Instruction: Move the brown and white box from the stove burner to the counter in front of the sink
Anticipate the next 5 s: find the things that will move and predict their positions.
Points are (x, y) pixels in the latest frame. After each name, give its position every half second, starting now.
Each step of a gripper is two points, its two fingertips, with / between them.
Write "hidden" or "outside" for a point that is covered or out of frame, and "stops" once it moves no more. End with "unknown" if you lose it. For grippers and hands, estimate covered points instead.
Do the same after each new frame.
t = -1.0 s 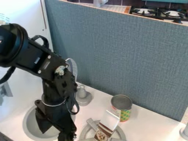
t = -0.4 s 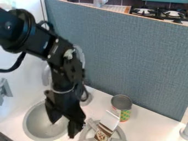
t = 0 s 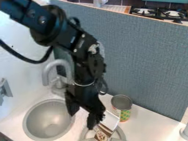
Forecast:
brown and white box: (107, 127) (107, 127) (107, 127) (107, 127) (108, 128) (96, 127) (75, 129) (55, 134) (52, 138) (51, 139) (52, 139)
black robot gripper: (72, 116)/(90, 130) (88, 116)/(107, 131) (98, 116)/(116, 130) (100, 116)/(119, 130) (102, 121)/(120, 135) (88, 120)/(105, 132) (65, 122)/(83, 133) (47, 129)/(64, 138) (46, 133)/(61, 140) (42, 135)/(58, 140) (42, 126)/(59, 135)

